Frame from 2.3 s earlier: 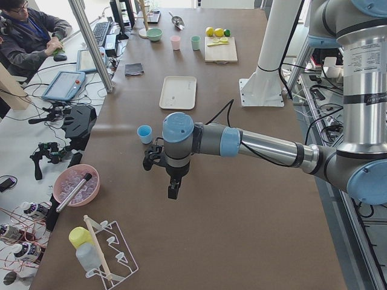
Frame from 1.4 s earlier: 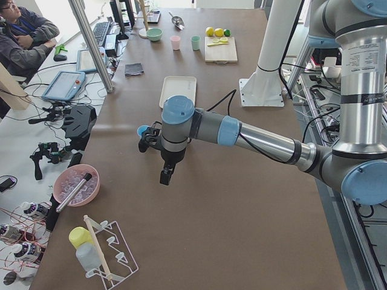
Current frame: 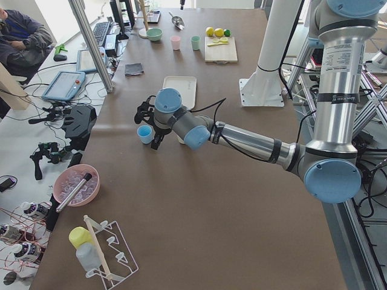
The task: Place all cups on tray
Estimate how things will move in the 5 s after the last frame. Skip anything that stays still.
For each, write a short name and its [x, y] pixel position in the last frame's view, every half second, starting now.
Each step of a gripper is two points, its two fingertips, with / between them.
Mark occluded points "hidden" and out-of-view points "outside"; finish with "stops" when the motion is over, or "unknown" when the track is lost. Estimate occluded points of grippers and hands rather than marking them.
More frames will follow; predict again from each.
cream cup: [183, 134] [183, 134] [183, 134] [183, 134] [183, 131] [184, 119] [186, 106] [187, 95] [186, 96] hidden hidden
robot's left gripper: [155, 147]/[164, 130] [170, 141]/[175, 126] [177, 143]/[181, 129] [178, 144]/[181, 136] [180, 133]/[180, 133] [176, 110]/[176, 110] [181, 100]/[181, 99] [184, 99]/[184, 98] [181, 101]/[183, 96] [169, 105]/[175, 94] [158, 123]/[167, 112]
robot's right gripper: [182, 10]/[181, 5] [182, 20]/[183, 14] [182, 21]/[183, 16] [182, 21]/[183, 16] [182, 21]/[183, 16] [182, 22]/[183, 16] [183, 22]/[183, 16] [183, 22]/[183, 16] [183, 22]/[183, 17] [179, 26]/[180, 20] [176, 36]/[176, 30]

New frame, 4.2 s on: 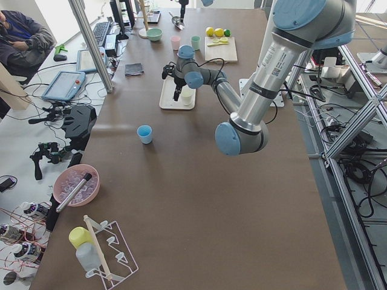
pink cup: [175, 42] [175, 42] [175, 42] [175, 42] [173, 43] [171, 44] hidden hidden hidden [171, 77] [171, 77]
robot's left gripper: [176, 101]/[179, 92] [162, 116]/[170, 105] [157, 125]/[167, 114] [157, 126]/[167, 114] [158, 126]/[167, 114] [158, 126]/[167, 114] [158, 126]/[167, 114] [158, 125]/[167, 114] [158, 126]/[167, 114] [150, 131]/[160, 119] [136, 139]/[145, 127]
robot's right gripper: [182, 24]/[182, 18] [177, 31]/[177, 25] [176, 37]/[176, 32] [176, 40]/[176, 36] [176, 40]/[176, 40] [168, 44]/[169, 44] [169, 62]/[169, 62] [172, 71]/[173, 71] [169, 70]/[172, 66] [169, 49]/[173, 43] [173, 31]/[175, 25]

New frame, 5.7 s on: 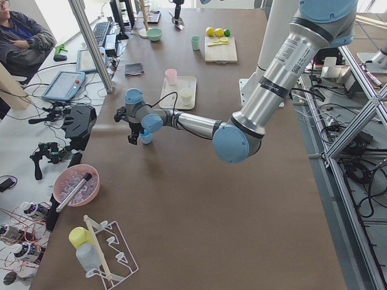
blue cup: [145, 134] [146, 133] [152, 121] [160, 108] [167, 96] stops
green cup: [195, 43] [195, 43] [195, 43] [195, 43] [195, 43] [195, 43] [195, 43] [195, 43] [195, 43] [194, 45] [191, 51]
robot's left gripper: [135, 145]/[142, 134] [142, 140]/[144, 137] [143, 123]/[143, 123] [160, 101]/[160, 101] [166, 98]/[167, 97] [162, 99]/[165, 91] [150, 107]/[158, 95] [147, 115]/[156, 103] stops
robot's right gripper: [176, 25]/[178, 20] [177, 25]/[178, 20] [178, 24]/[179, 19] [184, 21]/[184, 15] [187, 22]/[186, 17] [187, 23]/[186, 17] [188, 26]/[188, 20] [193, 34]/[193, 28] [194, 40]/[193, 34] [194, 42]/[194, 40] [191, 42]/[191, 42]

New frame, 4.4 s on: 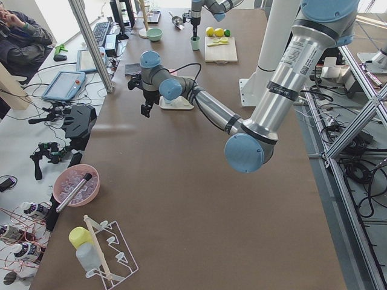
green cup: [195, 43] [192, 50] [188, 57] [184, 63] [185, 76] [186, 80] stops
robot's left gripper: [148, 117]/[157, 105] [148, 117]/[157, 106] [148, 117]/[157, 106] [149, 118]/[158, 106] [149, 118]/[158, 106] [149, 118]/[158, 106] [149, 118]/[157, 107] [145, 131]/[155, 118] [137, 159]/[151, 145] [155, 198]/[168, 179] [168, 213]/[179, 193]
robot's right gripper: [194, 42]/[194, 38] [193, 41]/[192, 41] [185, 46]/[185, 46] [186, 61]/[186, 61] [187, 73]/[187, 73] [187, 76]/[187, 75] [181, 72]/[184, 67] [173, 45]/[175, 39] [183, 15]/[182, 10] [201, 2]/outside [206, 4]/outside

